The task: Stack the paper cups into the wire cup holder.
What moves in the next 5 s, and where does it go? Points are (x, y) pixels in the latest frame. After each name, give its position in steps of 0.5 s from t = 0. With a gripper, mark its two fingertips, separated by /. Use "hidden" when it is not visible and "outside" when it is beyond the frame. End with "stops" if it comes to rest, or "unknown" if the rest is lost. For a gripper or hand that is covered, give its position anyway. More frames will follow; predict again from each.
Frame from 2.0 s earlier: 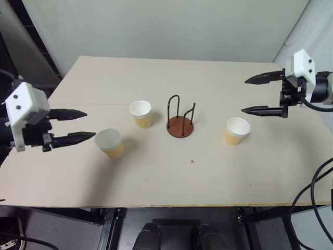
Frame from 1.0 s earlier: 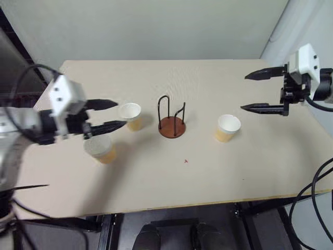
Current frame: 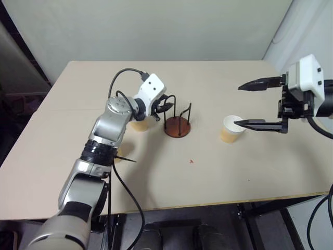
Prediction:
wire cup holder with wooden base: (177, 119) (173, 118) (178, 120) (178, 120) (198, 140) (199, 155) (199, 157) (198, 158) (196, 157) (193, 157) (193, 157)
tan and white paper cup: (232, 129) (231, 129) (232, 130) (232, 130) (235, 130) (233, 130) (232, 129) (230, 129) (231, 122) (232, 100) (204, 129)
tan and white paper cup: (108, 147) (106, 150) (106, 149) (105, 150) (107, 149) (105, 150) (104, 151) (101, 152) (101, 153) (96, 155) (96, 154)
tan and white paper cup: (137, 117) (136, 118) (137, 118) hidden (137, 118) (136, 118) (135, 118) (132, 119) (131, 119) (127, 120) (125, 120)
left gripper: (168, 96)/(174, 104) (160, 98)/(166, 106) (156, 92)/(172, 107) (172, 105)/(180, 113) (195, 123)/(196, 127) (195, 133)/(197, 140) (191, 128)/(193, 142) (175, 122)/(179, 140) (147, 119)/(152, 139) (111, 120)/(117, 139) (96, 138)/(101, 157)
right gripper: (238, 89)/(234, 122) (239, 88)/(234, 121) (239, 91)/(234, 122) (238, 91)/(233, 122) (237, 103)/(235, 135) (234, 113)/(233, 144) (235, 118)/(232, 145) (233, 121)/(229, 143) (231, 123)/(225, 136) (245, 99)/(230, 112) (214, 127)/(206, 140)

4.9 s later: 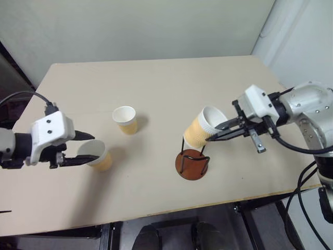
tan and white paper cup: (205, 127) (202, 137) (198, 148) (197, 156) (197, 156) (199, 156) stops
tan and white paper cup: (95, 155) (100, 151) (106, 147) (123, 121) (186, 114) (198, 136) (201, 154) stops
tan and white paper cup: (125, 120) (126, 120) (126, 120) (129, 119) (129, 120) (131, 120) (132, 120) (133, 119) (133, 119) (150, 120) (194, 122)
left gripper: (95, 137)/(100, 157) (99, 141)/(104, 156) (104, 145)/(109, 155) (118, 124)/(124, 131) (176, 116)/(182, 128) (194, 135)/(193, 146) (197, 133)/(184, 153) (171, 127)/(165, 142) (145, 122)/(146, 130) (150, 121)/(153, 129) (190, 125)/(193, 135)
right gripper: (214, 128)/(205, 140) (213, 123)/(209, 140) (212, 119)/(212, 141) (220, 109)/(224, 137) (243, 106)/(245, 136) (244, 109)/(245, 139) (243, 110)/(244, 139) (239, 110)/(240, 139) (235, 109)/(236, 138) (240, 110)/(240, 138) (256, 112)/(254, 140)

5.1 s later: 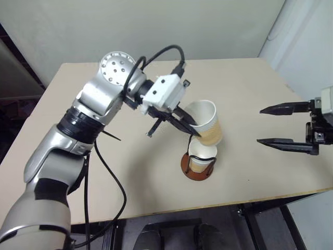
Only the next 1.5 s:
tan and white paper cup: (203, 122) (202, 136) (200, 148) (201, 153)
left gripper: (198, 126)/(201, 136) (172, 129)/(175, 143) (139, 126)/(143, 147) (110, 125)/(119, 147)
right gripper: (260, 112)/(257, 141) (250, 112)/(247, 139) (236, 110)/(236, 134) (231, 110)/(231, 132)

